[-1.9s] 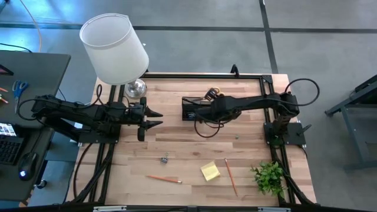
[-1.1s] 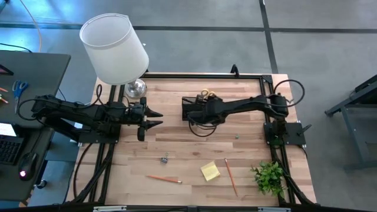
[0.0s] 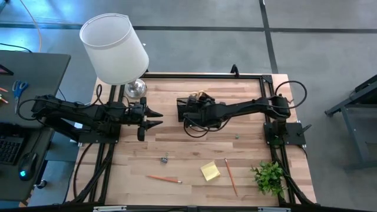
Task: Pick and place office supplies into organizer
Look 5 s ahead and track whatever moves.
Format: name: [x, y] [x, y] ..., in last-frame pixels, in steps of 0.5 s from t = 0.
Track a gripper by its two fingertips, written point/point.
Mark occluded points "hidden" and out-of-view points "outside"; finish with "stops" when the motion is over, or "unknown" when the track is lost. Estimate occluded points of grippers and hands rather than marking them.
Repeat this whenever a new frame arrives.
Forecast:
yellow-handled scissors: [191, 102] [183, 102] stops
robot's left gripper: [163, 116]/[163, 121] [163, 116]/[163, 122] [163, 116]/[163, 121] [163, 121]/[162, 126] [164, 155]/[163, 158] [169, 174]/[166, 182] [163, 175]/[161, 183] [168, 176]/[167, 183] [172, 180]/[171, 186] [171, 179]/[171, 185] [171, 176]/[171, 182]
robot's right gripper: [204, 94]/[203, 94] [205, 91]/[205, 91] [206, 112]/[206, 109] [223, 132]/[223, 131] [217, 142]/[217, 141] [214, 146]/[214, 145] [213, 142]/[213, 140] [211, 148]/[211, 146] stops

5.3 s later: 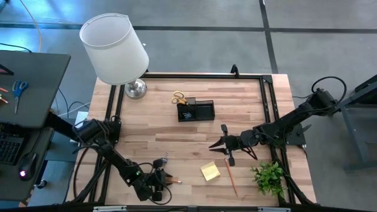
orange pencil: [164, 179] [164, 179] [164, 179] [164, 179] [165, 179] [165, 179] [165, 174] [168, 166] [170, 169] [174, 168] [174, 165]
robot's left gripper: [172, 177]/[172, 183] [174, 178]/[174, 183] [174, 180]/[174, 181] [174, 180]/[174, 180] [175, 179]/[175, 180] [176, 180]/[176, 181] [178, 175]/[178, 175] [179, 164]/[180, 165] [183, 168]/[183, 168] [186, 167]/[186, 167] [186, 165]/[186, 166]
robot's right gripper: [209, 150]/[209, 148] [209, 150]/[209, 148] [209, 150]/[209, 149] [209, 149]/[209, 149] [209, 149]/[209, 149] [209, 149]/[209, 149] [210, 156]/[210, 156] [199, 165]/[198, 162] [192, 171]/[190, 161] [192, 172]/[189, 164] [190, 171]/[188, 164]

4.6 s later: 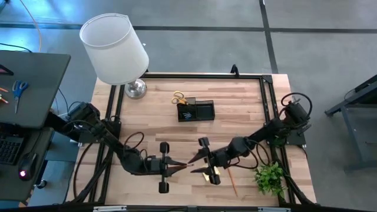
orange pencil: [174, 167] [174, 165] [177, 157] [179, 148] [182, 116] [189, 99] [192, 101] [191, 102] [189, 103] stops
robot's left gripper: [186, 167]/[186, 167] [186, 165]/[186, 166] [186, 166]/[186, 167] [181, 153]/[183, 159] [161, 147]/[165, 156] [178, 159]/[179, 169] [185, 160]/[184, 170] [185, 162]/[184, 171] [185, 161]/[184, 171] [184, 159]/[184, 169] [178, 162]/[176, 171]
robot's right gripper: [191, 171]/[189, 163] [190, 170]/[188, 164] [188, 164]/[187, 164] [182, 154]/[182, 154] [183, 108]/[184, 108] [191, 87]/[191, 87] [193, 91]/[194, 90] [190, 95]/[191, 92] [187, 95]/[189, 89] [197, 113]/[197, 108] [212, 142]/[213, 137]

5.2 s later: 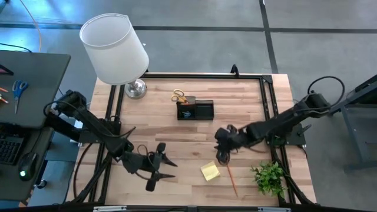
orange pencil: [232, 177] [232, 177] [232, 177] [232, 177] [232, 177] [232, 175] [229, 164] [221, 144] [207, 120] [202, 111] [204, 113]
robot's left gripper: [177, 168]/[175, 177] [175, 176]/[172, 183] stops
robot's right gripper: [214, 147]/[216, 143] [220, 161]/[222, 158] [227, 165]/[230, 162] [227, 168]/[230, 165] [230, 173]/[234, 170] [235, 167]/[236, 167] [228, 158]/[229, 158] [215, 144]/[215, 144] [200, 113]/[200, 113] [202, 110]/[203, 109] [204, 119]/[207, 116]

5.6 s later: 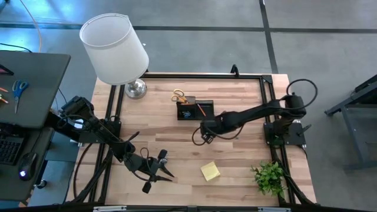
orange pencil: [206, 116] [205, 116] [205, 115] [204, 116] [208, 117] [208, 122] [199, 126] [190, 129] [189, 130] [188, 131] [183, 119]
robot's left gripper: [174, 178]/[172, 181] [174, 178]/[172, 181] [174, 178]/[172, 181] [174, 178]/[172, 181] [174, 178]/[172, 181] [183, 157]/[182, 161] [191, 131]/[190, 136] [189, 123]/[188, 134] [189, 125]/[189, 129] [190, 126]/[190, 126] [187, 116]/[187, 116]
robot's right gripper: [210, 128]/[213, 126] [209, 126]/[213, 122] [211, 127]/[213, 124] [216, 127]/[216, 126] [217, 128]/[218, 127] [217, 132]/[217, 132] [207, 133]/[208, 133] [198, 136]/[198, 136] [199, 135]/[199, 134] [199, 138]/[200, 137] [201, 145]/[204, 139]

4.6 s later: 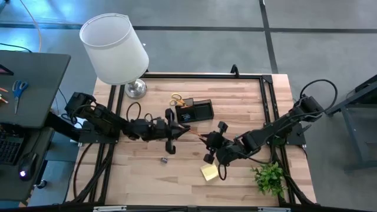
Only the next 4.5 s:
orange pencil: [188, 131] [182, 116] [180, 104] [181, 103] [182, 104] [182, 104] stops
robot's left gripper: [191, 125]/[191, 126] [186, 111]/[186, 111] [186, 98]/[186, 98] [186, 98]/[186, 99] [185, 98]/[187, 102] [180, 94]/[183, 98] [178, 95]/[181, 99] [173, 96]/[174, 98] [174, 101]/[174, 102] [175, 123]/[175, 124]
robot's right gripper: [200, 139]/[201, 137] [201, 147]/[204, 140] [200, 154]/[203, 146] [198, 152]/[201, 145] [198, 152]/[201, 144] [198, 152]/[201, 145] [198, 152]/[201, 145] [198, 151]/[201, 144] [199, 146]/[201, 139] [201, 134]/[202, 128]

